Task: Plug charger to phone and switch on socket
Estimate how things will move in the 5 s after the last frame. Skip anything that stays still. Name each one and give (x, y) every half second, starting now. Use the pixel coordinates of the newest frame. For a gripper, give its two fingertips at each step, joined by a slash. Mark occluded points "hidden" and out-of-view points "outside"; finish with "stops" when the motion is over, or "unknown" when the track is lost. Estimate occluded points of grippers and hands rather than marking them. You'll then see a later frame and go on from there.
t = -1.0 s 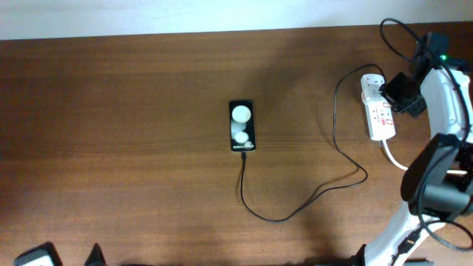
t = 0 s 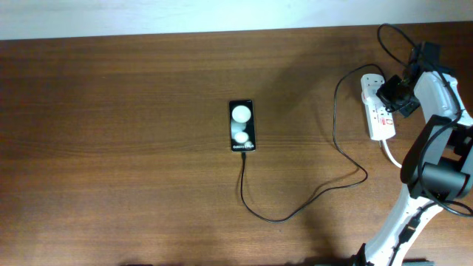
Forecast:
robot's left gripper: outside outside outside outside outside (79, 186)/(120, 172) (115, 173)/(151, 164) stops
robot's right gripper: (386, 104)/(386, 104) (385, 103)/(385, 103) (375, 110)/(375, 110) (457, 47)/(457, 47) outside outside outside outside outside outside outside

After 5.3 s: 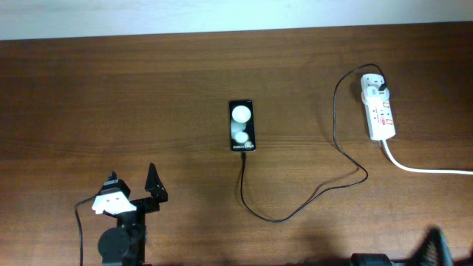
robot's right gripper: (443, 231)/outside (359, 150)/(400, 150) (332, 159)/(370, 157) stops

